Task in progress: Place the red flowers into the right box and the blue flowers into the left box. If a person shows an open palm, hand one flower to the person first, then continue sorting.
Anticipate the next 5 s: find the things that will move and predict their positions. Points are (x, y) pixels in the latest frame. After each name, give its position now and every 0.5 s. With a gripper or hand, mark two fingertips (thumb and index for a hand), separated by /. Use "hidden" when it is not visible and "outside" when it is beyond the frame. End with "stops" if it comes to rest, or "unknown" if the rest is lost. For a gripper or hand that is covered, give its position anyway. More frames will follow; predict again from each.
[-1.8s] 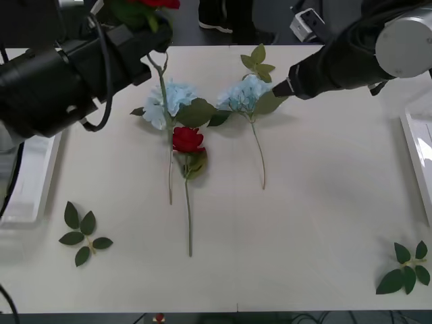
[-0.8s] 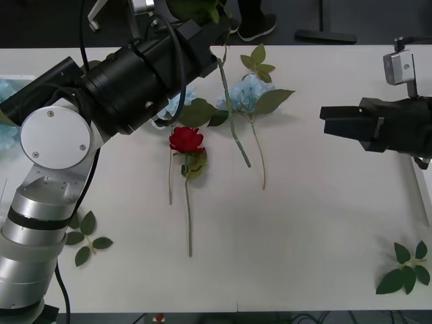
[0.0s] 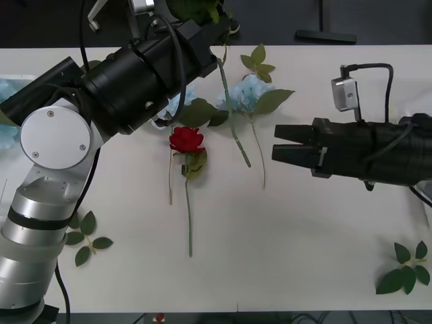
red rose: (218, 51) (218, 51) (218, 51) (219, 51) (223, 50) (251, 49) (313, 41) (396, 29) hidden hidden hidden
human hand: outside outside outside outside outside outside outside (186, 0)/(196, 6) (183, 0)/(202, 29) (170, 1)/(201, 52) (164, 2)/(198, 58)
robot's left gripper: (223, 16)/(223, 16) (224, 15)/(223, 16) (224, 16)/(223, 16) (224, 15)/(223, 15) (230, 14)/(218, 16) (206, 40)/(183, 41) (132, 116)/(104, 110) (127, 133)/(92, 129) (171, 134)/(138, 126) (176, 135)/(144, 126) (176, 135)/(144, 126)
robot's right gripper: (271, 149)/(273, 131) (241, 134)/(248, 117) (222, 142)/(231, 126) (226, 132)/(229, 129) (227, 131)/(228, 131) (236, 129)/(237, 129) (345, 96)/(346, 96) outside outside outside outside

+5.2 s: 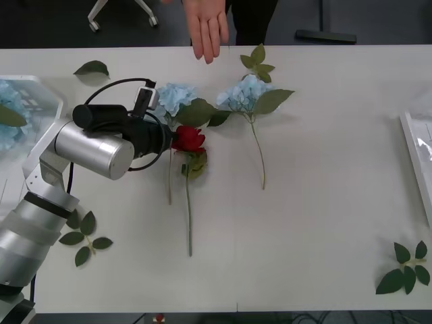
red rose: hidden hidden (377, 10) (307, 5) (246, 5) (227, 4) (219, 3) hidden hidden hidden hidden
human hand: (165, 1)/(198, 58) (165, 1)/(196, 58) (184, 2)/(205, 58) (229, 37)/(242, 51) (241, 28)/(250, 21) (225, 26)/(234, 20) (216, 15)/(223, 7) outside outside outside outside
robot's left gripper: (176, 135)/(144, 126) (177, 133)/(145, 124) (177, 131)/(145, 122) (177, 129)/(145, 120) (177, 129)/(145, 120) (177, 129)/(145, 120) (177, 129)/(145, 120) (177, 129)/(145, 120) (177, 129)/(145, 120) (172, 134)/(140, 126) (176, 129)/(155, 124)
robot's right gripper: outside outside (362, 55)/(362, 55) (297, 40)/(297, 40) (242, 38)/(242, 38) (228, 39)/(228, 38) (214, 51)/(240, 27) (213, 55)/(242, 28) (271, 72)/(295, 48) (297, 98)/(325, 83) (290, 127)/(325, 107)

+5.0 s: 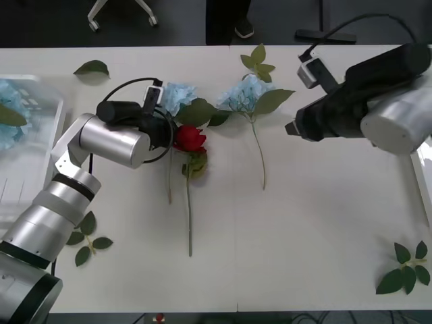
blue hydrangea: (173, 122) (144, 111) (116, 100) (38, 121) (2, 131) (3, 128) stops
blue hydrangea: (250, 113) (250, 113) (250, 113) (250, 113) (250, 113) (250, 113) (251, 108) (259, 80) (263, 46) (217, 45) (161, 46)
robot's left gripper: (176, 129)/(155, 124) (164, 129)/(164, 129) (128, 114)/(128, 114) outside outside outside outside outside (82, 121)/(55, 116) (124, 161)/(115, 137) (158, 176)/(147, 145)
robot's right gripper: (290, 127)/(325, 107) (262, 134)/(296, 117) (254, 134)/(287, 122) (242, 136)/(275, 127) (237, 136)/(270, 128) (246, 136)/(258, 133) (251, 134)/(251, 134) (257, 100)/(258, 99) (269, 72)/(270, 72) (208, 76)/(208, 76) (166, 85)/(167, 85)

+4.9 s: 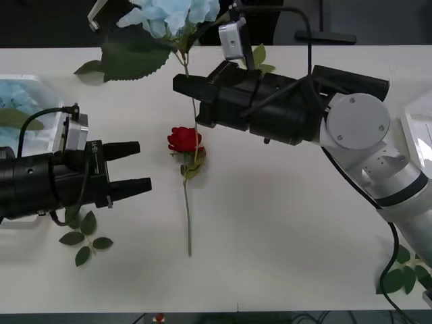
blue hydrangea: (171, 45) (136, 50) (124, 51) (125, 50) (110, 44) (50, 31) (5, 27) hidden (7, 125) (11, 127) (11, 127)
robot's left gripper: (148, 181)/(139, 148) (180, 158)/(164, 133) (190, 138)/(180, 125) (185, 131)/(185, 131) (176, 125)/(176, 125) (76, 119)/(76, 119) outside outside outside outside outside
robot's right gripper: (175, 78)/(175, 78) (140, 82)/(140, 82) (131, 86)/(132, 86) (128, 89)/(135, 82) (117, 95)/(147, 65) (118, 92)/(148, 62) (185, 90)/(207, 62) (211, 101)/(227, 74) (242, 105)/(254, 78) stops

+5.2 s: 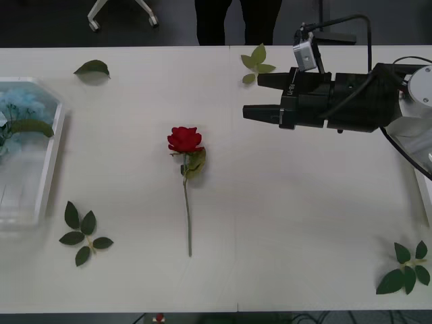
red rose: (187, 171) (187, 171) (187, 171) (187, 171) (187, 171) (184, 170) (178, 169) (177, 169) (174, 145) (168, 107) (169, 85)
robot's left gripper: outside (63, 120)/(21, 122) (159, 146)/(121, 138) (185, 169)/(151, 160) (196, 167)/(164, 157) (193, 168)/(164, 159) (178, 164)/(176, 163) (177, 163)/(177, 163) (174, 148)/(173, 147) (173, 100)/(173, 100) (163, 65)/(163, 65)
robot's right gripper: (243, 107)/(256, 80) (243, 106)/(256, 79) (243, 106)/(256, 79) (243, 107)/(256, 79) (243, 107)/(256, 79) (243, 107)/(256, 79) (243, 107)/(256, 79) (243, 107)/(256, 79) (244, 107)/(257, 79) (255, 102)/(268, 75) (271, 119)/(280, 94)

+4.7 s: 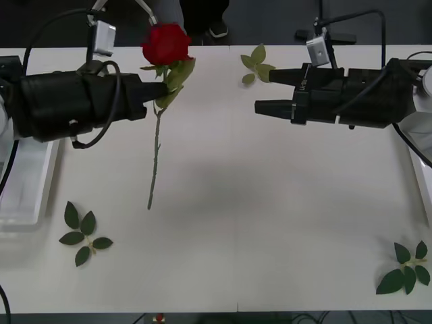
red rose: (164, 90) (173, 82) (174, 95) (165, 114) (120, 150) (114, 171) (114, 172) (113, 172) (113, 173) (115, 173) (127, 144)
robot's left gripper: (165, 88)/(164, 88) (174, 55)/(174, 55) (185, 56)/(185, 56) (166, 95)/(166, 95) (129, 129)/(129, 129) (132, 140)/(115, 130) (100, 151)/(65, 135) (125, 163)/(93, 151) (126, 169)/(96, 159) (123, 165)/(120, 164) (132, 154)/(132, 154)
robot's right gripper: (255, 103)/(268, 76) (274, 125)/(281, 106) (275, 129)/(282, 114) (280, 146)/(286, 145) (291, 159)/(305, 173) (286, 154)/(299, 165) (276, 139)/(282, 128) (277, 114)/(283, 93) (275, 109)/(282, 87) stops

